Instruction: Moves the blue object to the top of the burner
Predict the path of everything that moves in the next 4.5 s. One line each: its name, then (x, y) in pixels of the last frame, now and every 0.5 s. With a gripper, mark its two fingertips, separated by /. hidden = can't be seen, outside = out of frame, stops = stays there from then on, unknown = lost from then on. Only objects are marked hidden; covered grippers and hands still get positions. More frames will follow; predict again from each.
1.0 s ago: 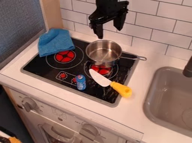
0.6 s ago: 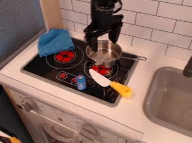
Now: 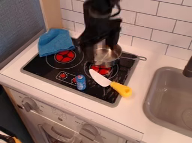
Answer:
small blue can: (81, 82) (81, 82) (81, 82) (80, 79) (79, 75) (78, 56) (80, 38) (85, 37) (87, 40) (87, 41)
black robot gripper: (90, 58)/(111, 50) (79, 82)/(99, 71) (74, 92)/(93, 81) (75, 88)/(90, 78) (76, 84)/(87, 76) (76, 65)/(85, 59) (78, 46)/(86, 41) (83, 46)/(91, 41) (84, 48)/(93, 43) (80, 53)/(96, 43)

